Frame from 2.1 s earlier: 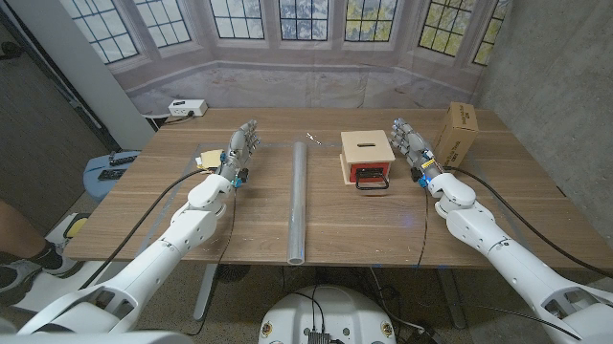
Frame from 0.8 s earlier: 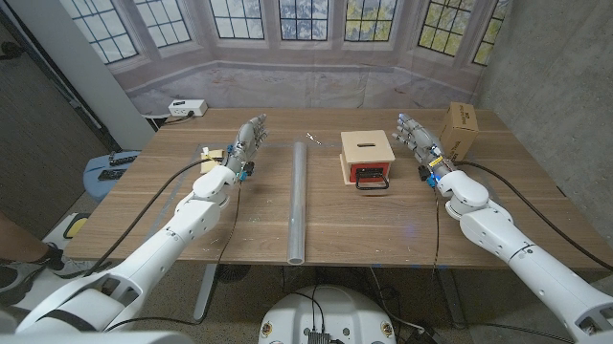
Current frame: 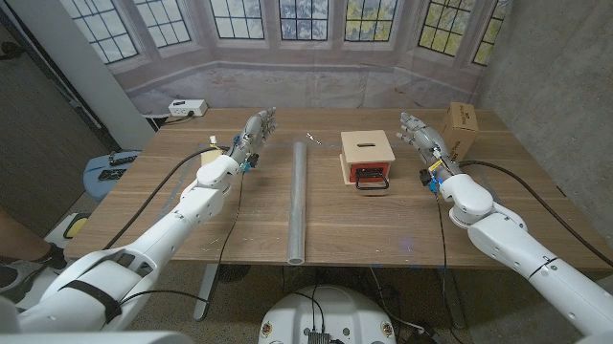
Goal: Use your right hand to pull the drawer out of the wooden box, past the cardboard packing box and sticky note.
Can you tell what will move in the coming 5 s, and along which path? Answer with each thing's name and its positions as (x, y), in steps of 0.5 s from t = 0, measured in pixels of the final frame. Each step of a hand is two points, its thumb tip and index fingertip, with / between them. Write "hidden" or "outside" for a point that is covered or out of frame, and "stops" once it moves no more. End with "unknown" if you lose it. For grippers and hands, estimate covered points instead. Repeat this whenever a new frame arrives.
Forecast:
left robot hand: (263, 114)/(275, 108) (271, 110)/(282, 104) (280, 105)/(291, 98) (289, 101)/(302, 95) (298, 97)/(313, 91) (305, 94)/(320, 88) (311, 92)/(327, 87) (314, 93)/(330, 88) (316, 94)/(333, 89) stops
right robot hand: (402, 121)/(403, 114) (401, 124)/(402, 116) (394, 123)/(399, 118) (385, 129)/(394, 123) (375, 136)/(388, 128) (368, 144)/(382, 134) (361, 151)/(376, 139) (355, 162)/(369, 149) (351, 172)/(364, 157) stops

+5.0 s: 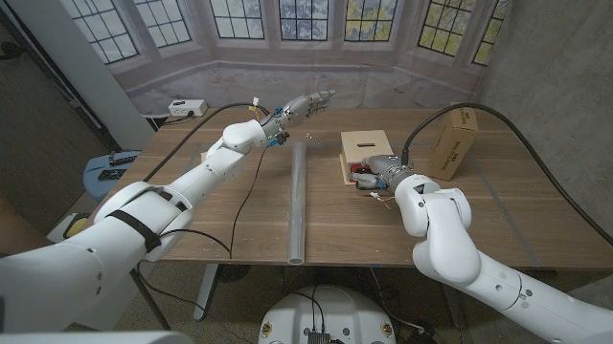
left robot hand: (318, 97)/(334, 92) (318, 97)/(334, 92) (318, 97)/(335, 93) (320, 97)/(336, 92) (324, 97)/(340, 93) (329, 99)/(345, 95) (333, 102)/(350, 99) (338, 106)/(354, 104) (340, 112)/(358, 110) (335, 119)/(359, 117) (335, 122)/(360, 121)
right robot hand: (351, 176)/(362, 161) (351, 179)/(363, 167) (351, 181)/(363, 171) (351, 183)/(364, 174) stops

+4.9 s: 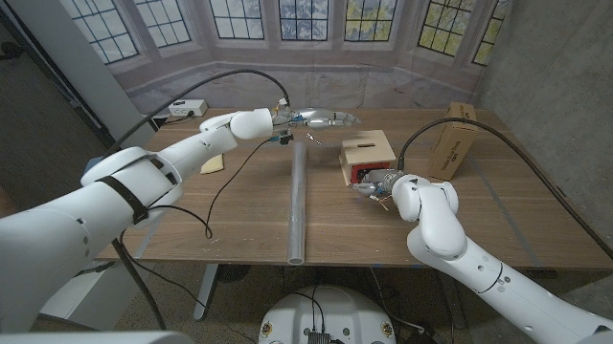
left robot hand: (335, 122)/(360, 120) (335, 123)/(360, 122) (335, 124)/(359, 124) (336, 124)/(360, 124) (337, 126)/(361, 126) (338, 130)/(361, 130) (339, 135)/(362, 135) (339, 138)/(361, 139) (339, 140)/(361, 142) stops

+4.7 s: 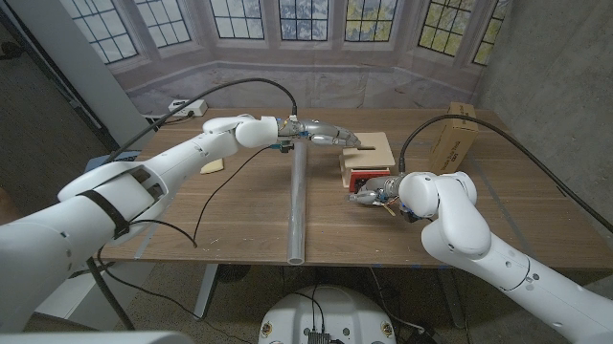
red-fronted drawer with black handle: (368, 171) (368, 172) (368, 173) (368, 174) (368, 174) (369, 176) (369, 178) (370, 180) (372, 183) (373, 187) (374, 190)
right robot hand: (348, 198)/(361, 188) (348, 198)/(362, 189) (349, 199)/(362, 190) (349, 200)/(363, 191) (351, 201)/(364, 192) (352, 203)/(365, 193) (354, 204)/(367, 195) (356, 206)/(369, 197) (358, 209)/(371, 200) (359, 213)/(372, 204) (361, 215)/(374, 207)

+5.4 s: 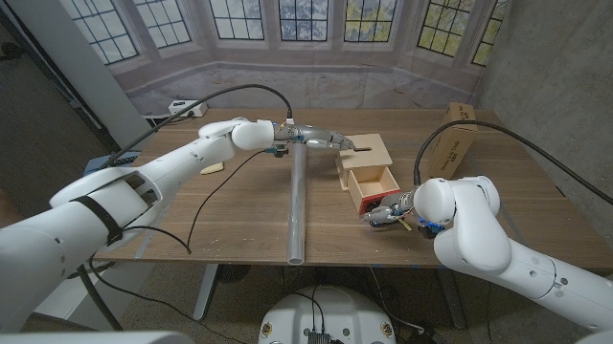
left robot hand: (333, 144)/(354, 147) (333, 144)/(354, 147) (334, 145)/(355, 147) (334, 146)/(355, 148) (333, 148)/(354, 149) (330, 148)/(351, 149) (328, 148)/(349, 148) (327, 148)/(348, 148) (326, 145)/(347, 146) (324, 141)/(345, 144) (324, 136)/(345, 136)
right robot hand: (363, 218)/(375, 209) (364, 220)/(377, 212) (366, 224)/(379, 217) (367, 225)/(380, 218) (367, 225)/(380, 218) (365, 222)/(378, 216) (364, 219)/(378, 213) (366, 215)/(379, 209) (368, 209)/(380, 204) (368, 204)/(380, 199) (368, 200)/(380, 195)

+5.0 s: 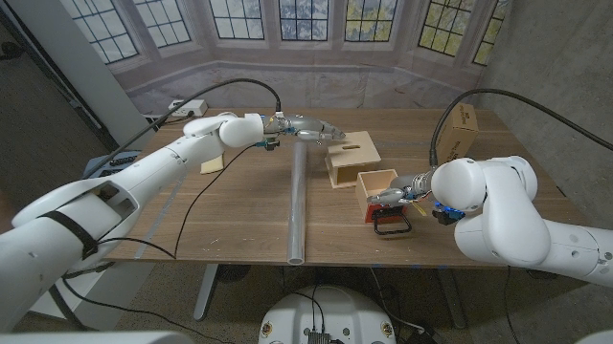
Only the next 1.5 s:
left robot hand: (324, 136)/(345, 136) (319, 134)/(340, 133) (312, 132)/(332, 128) (309, 131)/(327, 126)
right robot hand: (368, 200)/(380, 195) (371, 193)/(383, 190) (378, 185)/(389, 183) (385, 178)/(396, 175)

